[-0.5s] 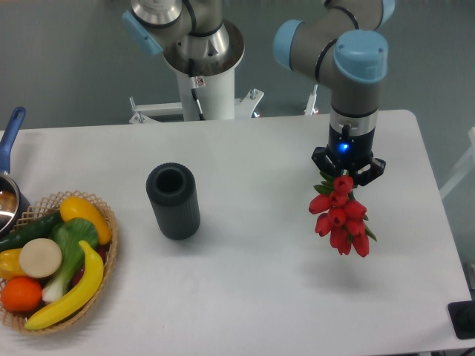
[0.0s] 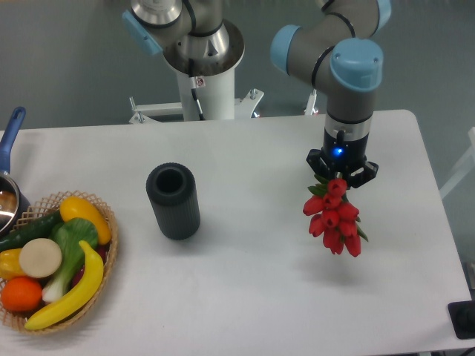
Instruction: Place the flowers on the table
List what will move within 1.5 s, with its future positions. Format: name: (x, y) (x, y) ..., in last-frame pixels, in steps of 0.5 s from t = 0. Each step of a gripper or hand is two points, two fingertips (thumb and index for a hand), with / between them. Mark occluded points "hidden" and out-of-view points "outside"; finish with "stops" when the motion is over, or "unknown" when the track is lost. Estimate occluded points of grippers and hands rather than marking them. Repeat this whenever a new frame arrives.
red tulip bouquet: (335, 214) (317, 219) (305, 230) (301, 237)
black robot gripper: (336, 187)/(347, 189) (322, 194)/(332, 196) (305, 201)/(327, 207) (295, 205)/(328, 214)
human hand: outside (148, 355)/(123, 346) (173, 288)/(135, 272) (198, 221)/(148, 198)

